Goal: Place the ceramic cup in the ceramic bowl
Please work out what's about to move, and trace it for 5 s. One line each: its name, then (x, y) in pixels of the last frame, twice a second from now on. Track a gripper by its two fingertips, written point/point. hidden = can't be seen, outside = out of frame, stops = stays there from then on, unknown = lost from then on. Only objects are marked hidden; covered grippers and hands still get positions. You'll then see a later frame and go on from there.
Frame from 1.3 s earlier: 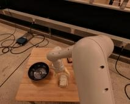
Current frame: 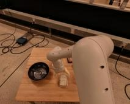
translucent white cup: hidden hidden hidden (85, 74) (85, 74) (85, 74) (85, 74) (85, 74) (84, 74) (77, 71) (65, 67)
robot's right gripper: (56, 79)/(69, 76) (56, 79)/(69, 76) (57, 76)/(70, 74) (61, 70)/(74, 68) (66, 66)/(80, 66) (69, 68)/(84, 68) (70, 72)/(84, 74) (72, 74)/(84, 76) (77, 75)/(81, 75) (74, 71)/(75, 71) (62, 67)/(62, 66)

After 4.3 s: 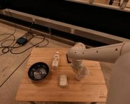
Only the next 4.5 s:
translucent white cup: (82, 73) (70, 69) (58, 64) (49, 64) (43, 66) (39, 68) (38, 69) stops
robot's right gripper: (77, 73)/(78, 73) (68, 68)/(68, 68) (53, 66)/(54, 65) (41, 68)/(42, 68) (37, 73)/(39, 70) (32, 77)/(39, 67) (31, 79)/(39, 66) (32, 79)/(41, 66) (32, 79)/(41, 66) (34, 76)/(43, 64)

